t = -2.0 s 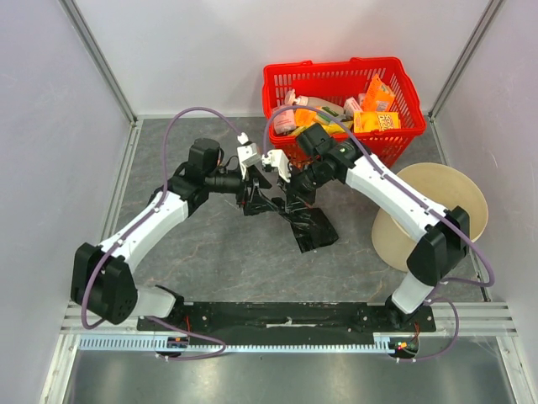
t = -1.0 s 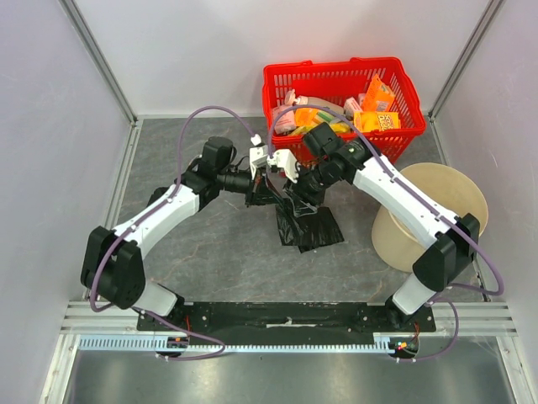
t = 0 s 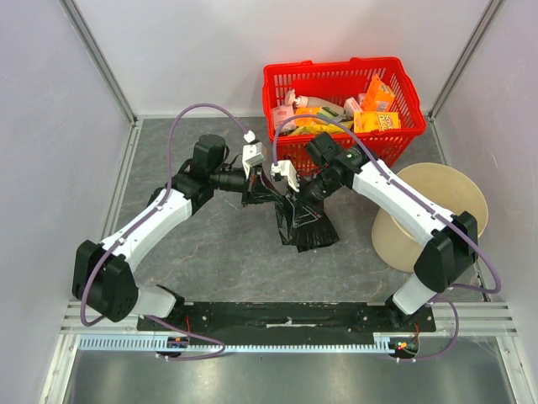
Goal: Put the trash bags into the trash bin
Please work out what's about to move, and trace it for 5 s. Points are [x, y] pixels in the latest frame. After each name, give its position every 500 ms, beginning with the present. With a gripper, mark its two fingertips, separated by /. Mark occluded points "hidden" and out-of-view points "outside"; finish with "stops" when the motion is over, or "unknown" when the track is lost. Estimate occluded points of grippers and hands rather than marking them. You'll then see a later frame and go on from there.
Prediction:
robot's left gripper: [283, 199]/[283, 199] [277, 197]/[277, 197] [284, 206]/[284, 206] [287, 202]/[287, 203] [289, 197]/[289, 197] [285, 194]/[285, 194] [282, 197]/[282, 197] [280, 194]/[280, 194] [282, 200]/[283, 206] [294, 204]/[294, 218] [298, 195]/[300, 211]
robot's right gripper: [294, 224]/[294, 223] [294, 216]/[294, 216] [291, 207]/[291, 207] [296, 209]/[296, 209] [300, 213]/[300, 213] [301, 215]/[301, 214] [301, 214]/[301, 214] [306, 220]/[306, 220] [307, 217]/[307, 217] [303, 214]/[303, 214] [302, 214]/[302, 214]

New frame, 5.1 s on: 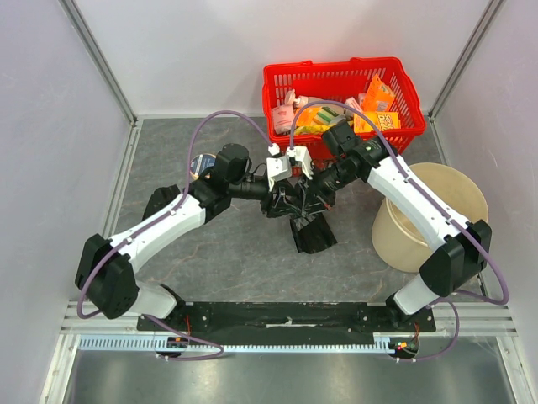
robot's left gripper: [299, 195]/[301, 211] [301, 199]/[302, 206] [302, 207]/[302, 207] [300, 196]/[301, 221] [307, 195]/[306, 221] [310, 204]/[310, 213] [311, 195]/[310, 219] [298, 192]/[299, 210] [300, 190]/[300, 211] [302, 204]/[302, 204] [296, 204]/[296, 204]

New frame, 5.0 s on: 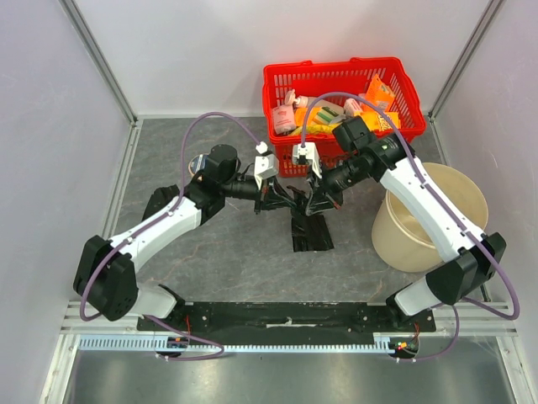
robot's left gripper: [295, 204]/[295, 204] [291, 203]/[291, 203] [299, 190]/[297, 215] [309, 196]/[307, 220] [310, 215]/[310, 215] [309, 208]/[309, 208] [306, 205]/[306, 205] [300, 202]/[300, 202] [299, 207]/[299, 207] [300, 208]/[299, 218] [314, 196]/[313, 219]
robot's right gripper: [306, 211]/[306, 211] [309, 214]/[309, 214] [309, 217]/[309, 217] [308, 219]/[308, 219] [311, 216]/[311, 216] [311, 213]/[311, 213] [310, 211]/[310, 211] [314, 217]/[314, 217] [317, 223]/[317, 223] stops

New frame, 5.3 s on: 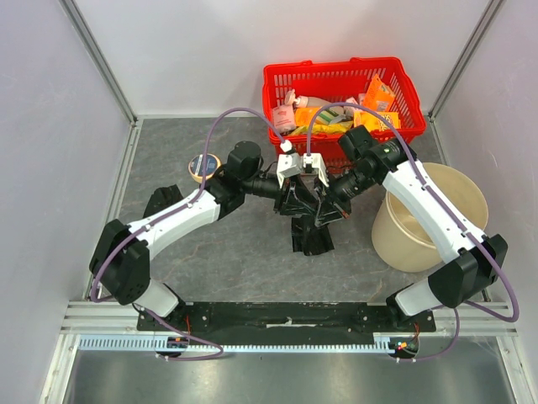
robot's left gripper: [316, 202]/[316, 211] [316, 210]/[316, 210] [309, 214]/[309, 214] [313, 197]/[312, 222] [318, 194]/[317, 218] [319, 205]/[319, 210] [320, 206]/[318, 214] [322, 196]/[319, 221] [327, 188]/[323, 215] [314, 185]/[312, 210] [306, 176]/[304, 200]
robot's right gripper: [315, 223]/[315, 223] [316, 223]/[316, 223] [320, 221]/[320, 221] [319, 221]/[319, 221] [319, 219]/[319, 219] [320, 219]/[320, 219] [322, 220]/[322, 220] [321, 219]/[321, 219] [319, 213]/[319, 213] [312, 208]/[312, 208] [308, 204]/[308, 204]

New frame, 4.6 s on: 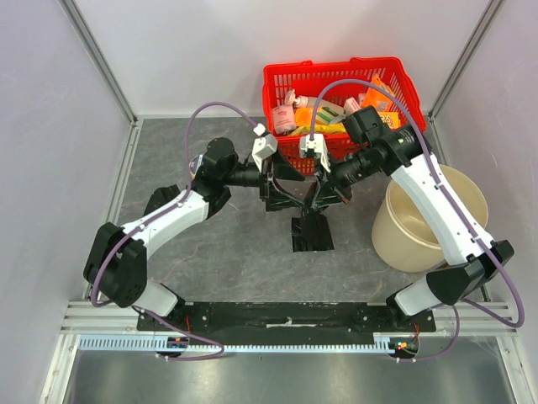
robot's left gripper: [306, 180]/[305, 204] [310, 177]/[307, 200] [315, 193]/[312, 202] [314, 200]/[314, 200] [309, 196]/[309, 196] [305, 196]/[305, 196] [297, 192]/[297, 192] [298, 200]/[298, 200] stops
robot's right gripper: [312, 205]/[312, 205] [307, 203]/[307, 203] [310, 205]/[310, 205] [313, 203]/[313, 203] [311, 200]/[311, 200] [310, 202]/[310, 202] [316, 209]/[316, 209] [314, 207]/[315, 203] [311, 207]/[311, 203] [309, 203]/[309, 203] [320, 197]/[320, 197]

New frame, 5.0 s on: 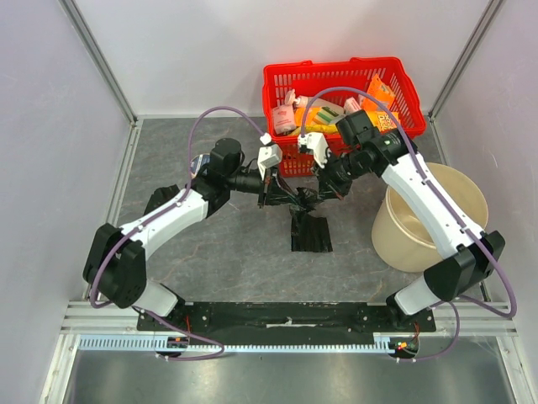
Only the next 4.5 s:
black trash bag: [309, 222] [310, 218] [312, 215] [321, 213] [321, 215] [320, 215] [319, 215] [318, 215] [316, 214] [314, 211]
robot's left gripper: [300, 201]/[300, 201] [297, 198]/[297, 198] [287, 195]/[287, 196] [285, 192]/[285, 192] [305, 182]/[307, 198] [309, 174]/[316, 197] [310, 174]/[313, 197] [318, 187]/[318, 196] [321, 191]/[321, 191] [300, 181]/[300, 181]
robot's right gripper: [318, 198]/[318, 198] [327, 192]/[327, 192] [338, 185]/[338, 185] [343, 181]/[343, 181] [334, 184]/[334, 184] [330, 187]/[330, 187] [330, 189]/[330, 189] [328, 192]/[328, 192] [330, 193]/[330, 193] [341, 189]/[341, 189]

